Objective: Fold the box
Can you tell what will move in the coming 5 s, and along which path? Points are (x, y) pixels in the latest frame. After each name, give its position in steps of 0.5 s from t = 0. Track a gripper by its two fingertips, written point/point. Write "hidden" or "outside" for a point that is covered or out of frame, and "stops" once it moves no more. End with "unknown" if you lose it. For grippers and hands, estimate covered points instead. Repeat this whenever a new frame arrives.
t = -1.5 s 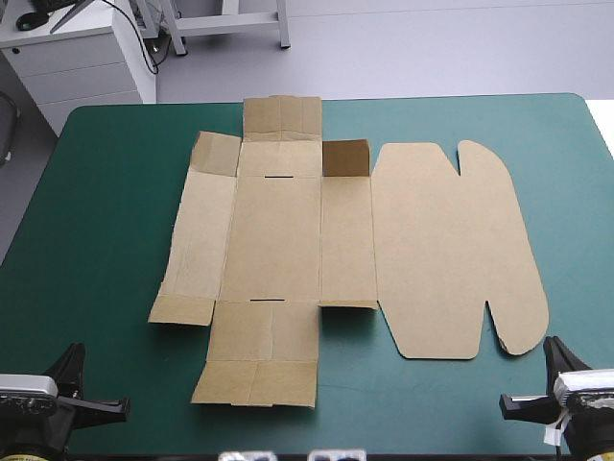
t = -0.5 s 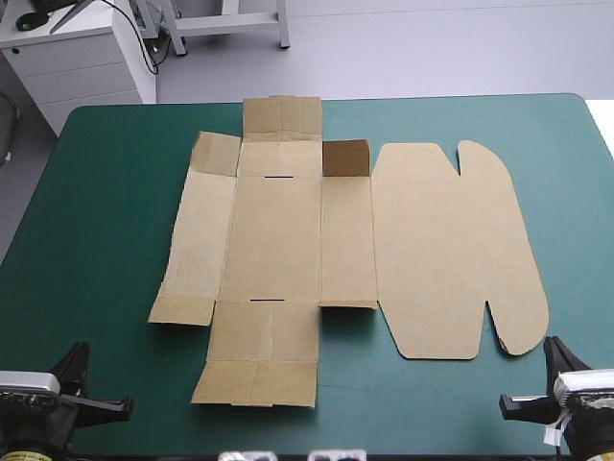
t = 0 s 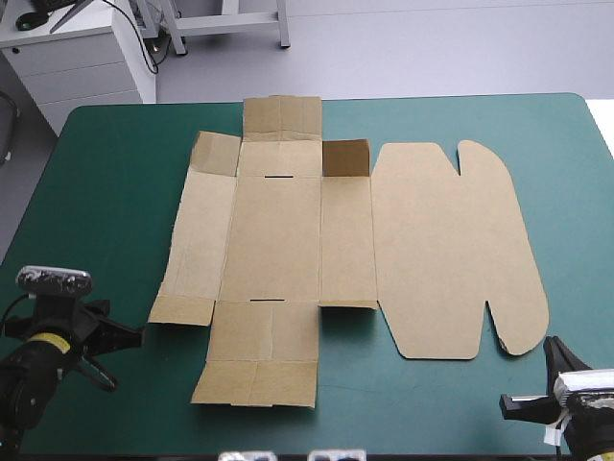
left gripper: (99, 301)/(106, 301) (126, 277)/(130, 280) (153, 253)/(154, 259) (170, 255)/(168, 262) (182, 253)/(171, 265) (180, 251)/(178, 257) (186, 250)/(178, 261) (194, 249)/(179, 265) (210, 250)/(188, 268) (211, 263)/(207, 267) (213, 262)/(208, 266)

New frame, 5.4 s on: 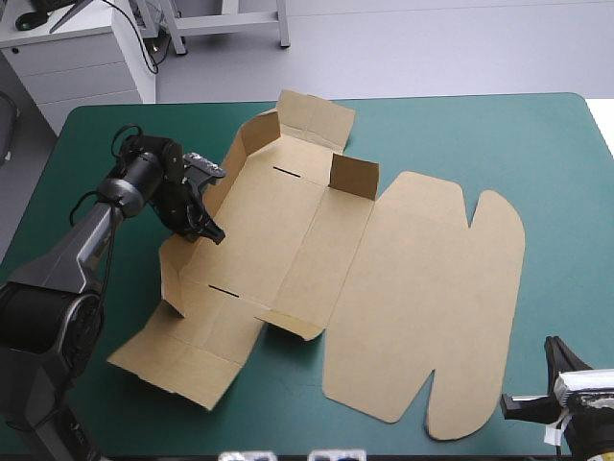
brown cardboard box: (341, 275) (311, 300) (328, 291) (330, 300) (328, 306) (328, 305) (330, 304) (332, 304) (334, 304) (337, 304) (338, 307)
left gripper: (195, 237)/(189, 239) (228, 184)/(224, 179) (277, 162)/(276, 154) (281, 187)/(281, 179) (278, 204)/(278, 196) (277, 203)/(277, 195) (280, 200)/(280, 192) (283, 198)/(283, 190) (285, 198)/(285, 190) stops
right gripper: (548, 337)/(556, 337) (548, 337)/(556, 337) (548, 337)/(556, 337) (548, 337)/(556, 337) (548, 337)/(556, 337) (544, 337)/(552, 337) (523, 255)/(529, 252) (501, 176)/(506, 170) (484, 168)/(487, 162) (472, 170)/(474, 163) (467, 197)/(471, 191)

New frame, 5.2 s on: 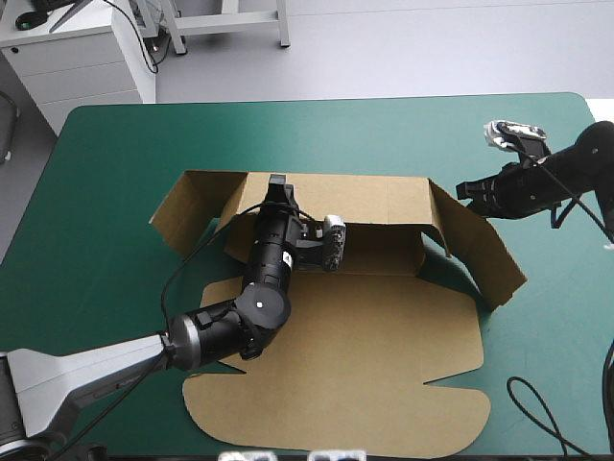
brown cardboard box: (339, 309) (327, 307) (327, 307) (328, 307) (328, 306) (328, 306) (323, 302) (321, 300) (316, 303) (313, 307) (316, 291)
left gripper: (289, 197)/(289, 189) (284, 187)/(284, 180) (286, 185)/(286, 178) (288, 183)/(288, 176) (290, 182)/(290, 174) (290, 180)/(290, 173) (283, 175)/(283, 167) (286, 176)/(286, 168) (284, 176)/(284, 166) (289, 200)/(292, 161) (299, 203)/(302, 163)
right gripper: (465, 210)/(469, 204) (462, 238)/(464, 231) (450, 244)/(451, 236) (436, 249)/(438, 242) (423, 254)/(424, 247) (412, 264)/(412, 256) (389, 250)/(393, 240) (385, 235)/(396, 224) (399, 227)/(410, 219) (400, 222)/(409, 217) (398, 203)/(407, 199)

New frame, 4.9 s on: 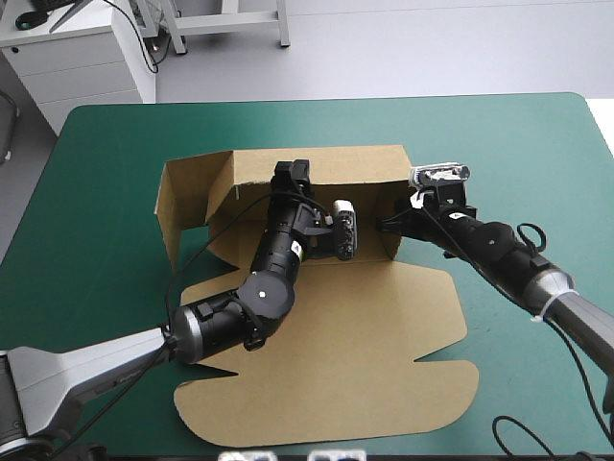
brown cardboard box: (315, 294) (321, 279) (340, 292) (341, 293) (341, 294) (346, 304) (360, 321) (358, 318) (355, 315) stops
left gripper: (298, 201)/(301, 161) (303, 212)/(307, 170) (236, 197)/(271, 224) (113, 203)/(149, 228) (105, 211)/(138, 225) (116, 207)/(142, 216) (117, 207)/(144, 217) (119, 207)/(145, 216) stops
right gripper: (395, 206)/(404, 202) (409, 191)/(418, 188) (421, 189)/(429, 186) (422, 189)/(431, 186) (425, 190)/(434, 187) (434, 202)/(442, 200) (445, 214)/(454, 213) (434, 209)/(443, 208) (422, 205)/(431, 204) (413, 204)/(423, 203) (417, 220)/(426, 218)

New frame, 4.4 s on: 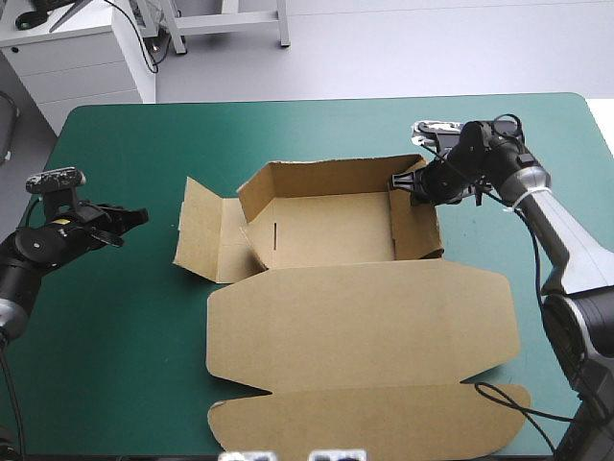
brown cardboard box: (353, 312) (352, 312) (351, 311) (351, 292) (351, 260) (355, 261) (358, 262) (361, 263) (362, 264) (363, 265) (369, 265)
left gripper: (121, 207)/(147, 214) (118, 207)/(148, 214) (115, 207)/(150, 213) (114, 205)/(141, 208) (114, 201)/(126, 200) (161, 186)/(168, 188) (208, 170)/(212, 177) (241, 162)/(242, 171) (246, 168)/(246, 176) (249, 170)/(249, 178) (252, 187)/(251, 194)
right gripper: (413, 202)/(422, 201) (417, 217)/(425, 216) (420, 233)/(428, 231) (434, 223)/(442, 220) (455, 194)/(464, 192) (444, 190)/(453, 188) (433, 187)/(441, 185) stops

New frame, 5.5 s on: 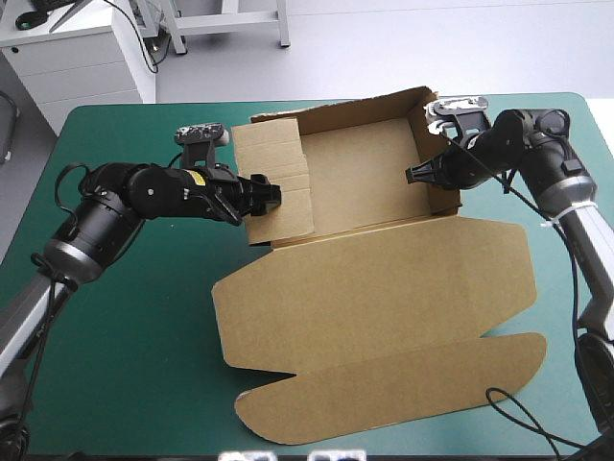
brown cardboard box: (372, 264) (368, 261) (363, 260) (351, 261) (339, 262) (337, 274) (344, 294) (344, 298) (344, 297) stops
left gripper: (278, 189)/(262, 181) (281, 196)/(262, 187) (281, 200)/(260, 193) (266, 197)/(249, 192) (250, 194)/(239, 192) (249, 202)/(240, 201) (261, 220)/(254, 219) (263, 225)/(256, 224) (268, 226)/(249, 224) (274, 226)/(241, 221) (278, 226)/(235, 219)
right gripper: (432, 184)/(440, 182) (425, 177)/(434, 175) (419, 172)/(427, 170) (416, 180)/(424, 178) (413, 188)/(421, 187) (411, 202)/(419, 201) (410, 218)/(418, 217) (409, 224)/(417, 223) (403, 224)/(421, 222) (395, 223)/(427, 220) (390, 222)/(431, 219)

